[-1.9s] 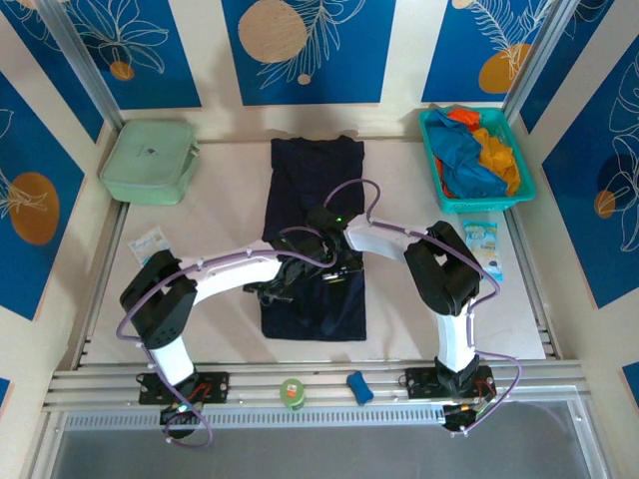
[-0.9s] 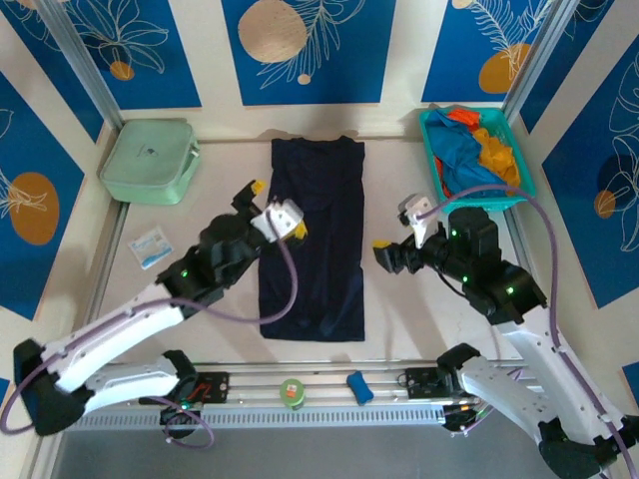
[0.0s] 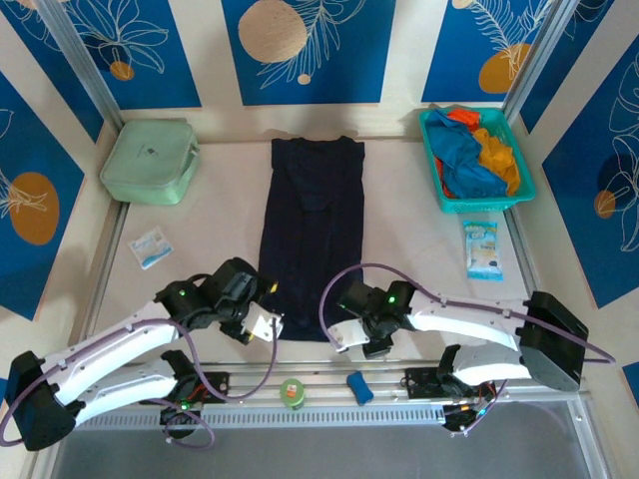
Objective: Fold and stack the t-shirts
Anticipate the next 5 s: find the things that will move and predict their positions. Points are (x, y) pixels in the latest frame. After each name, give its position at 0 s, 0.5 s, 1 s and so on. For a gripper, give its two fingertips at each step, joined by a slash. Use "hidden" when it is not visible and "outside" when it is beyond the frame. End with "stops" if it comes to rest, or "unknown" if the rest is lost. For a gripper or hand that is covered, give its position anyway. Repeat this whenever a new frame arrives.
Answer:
navy t-shirt: (315, 241) (315, 242) (315, 244) (316, 245) (316, 245) (315, 245) (316, 245) (318, 225) (318, 219) stops
robot's left gripper: (272, 289)/(255, 325) (273, 307)/(253, 338) (274, 315)/(257, 339) (273, 321)/(258, 340) (265, 333)/(260, 339) (261, 326)/(261, 326) (253, 317)/(253, 317) (268, 250)/(268, 251) (272, 215)/(272, 216) (272, 219)/(272, 219) (276, 220)/(276, 220)
robot's right gripper: (369, 348)/(362, 328) (363, 343)/(357, 325) (363, 341)/(360, 334) (361, 338)/(360, 335) (360, 337)/(360, 336) (361, 337)/(361, 337) (362, 334)/(362, 334) (361, 261)/(361, 261) (365, 228)/(365, 228) (360, 218)/(360, 218) (361, 218)/(362, 217)

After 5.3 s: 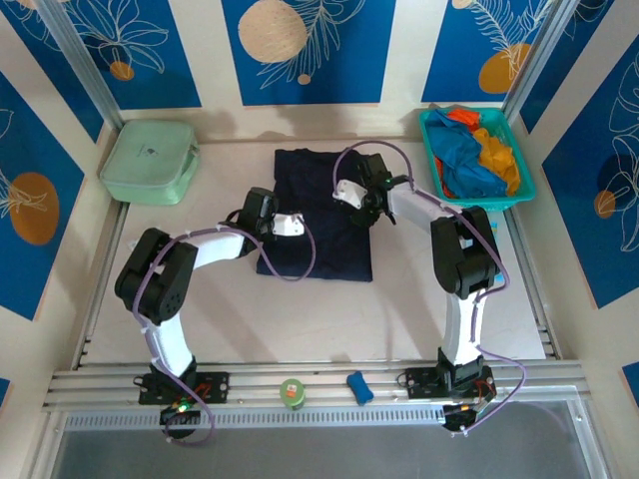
navy t-shirt: (318, 217) (318, 217) (318, 217) (318, 217) (318, 217) (318, 217) (318, 217) (316, 217) (321, 213) (316, 235) (310, 257)
robot's left gripper: (274, 206)/(275, 222) (242, 150)/(258, 180) (244, 178)/(248, 216) (274, 250)/(258, 283) (275, 260)/(258, 290) (273, 260)/(258, 286) (272, 257)/(260, 276) (267, 266)/(261, 274) (269, 255)/(269, 256) (259, 253)/(259, 254) (253, 295)/(252, 296)
robot's right gripper: (361, 217)/(366, 205) (377, 187)/(388, 171) (376, 240)/(374, 217) (374, 286)/(365, 267) (374, 289)/(365, 271) (371, 287)/(364, 273) (371, 286)/(364, 273) (370, 284)/(364, 273) (366, 275)/(366, 275) (369, 273)/(369, 273) (377, 299)/(377, 299)

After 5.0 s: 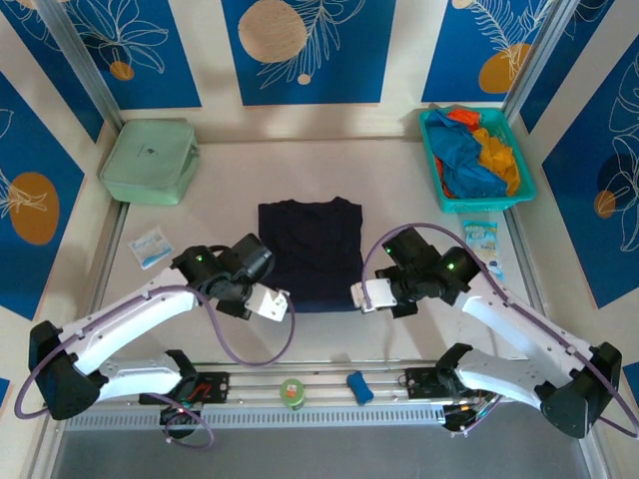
navy t-shirt: (310, 257) (308, 254) (306, 251) (306, 244) (306, 238) (306, 234) (306, 234) (306, 234) (306, 234) (305, 231) (305, 206)
robot's left gripper: (253, 296)/(252, 297) (245, 279)/(244, 280) (256, 232)/(256, 233) (263, 208)/(263, 209) (262, 200)/(264, 209) (224, 163)/(242, 188) (143, 140)/(189, 145) (196, 214)/(228, 212) (223, 230)/(254, 226) (246, 231)/(266, 229) (267, 203)/(268, 203)
robot's right gripper: (377, 300)/(377, 300) (374, 277)/(374, 277) (369, 232)/(369, 232) (367, 218)/(367, 218) (358, 209)/(360, 202) (346, 196)/(358, 181) (390, 137)/(412, 138) (361, 215)/(384, 220) (345, 232)/(367, 237) (344, 240)/(354, 242) (346, 210)/(346, 210)

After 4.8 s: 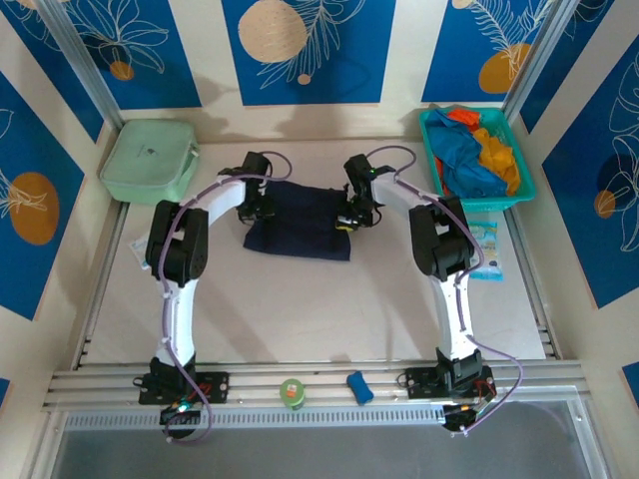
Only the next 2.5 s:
navy t-shirt: (302, 221) (313, 180) (313, 175) stops
robot's left gripper: (263, 217)/(265, 217) (271, 182)/(272, 182) (258, 175)/(278, 176) (244, 155)/(275, 157) (199, 168)/(237, 170) (162, 245)/(199, 240)
robot's right gripper: (343, 228)/(343, 228) (352, 180)/(352, 180) (347, 173)/(360, 178) (353, 160)/(380, 168) (392, 176)/(424, 182) (404, 231)/(435, 231)

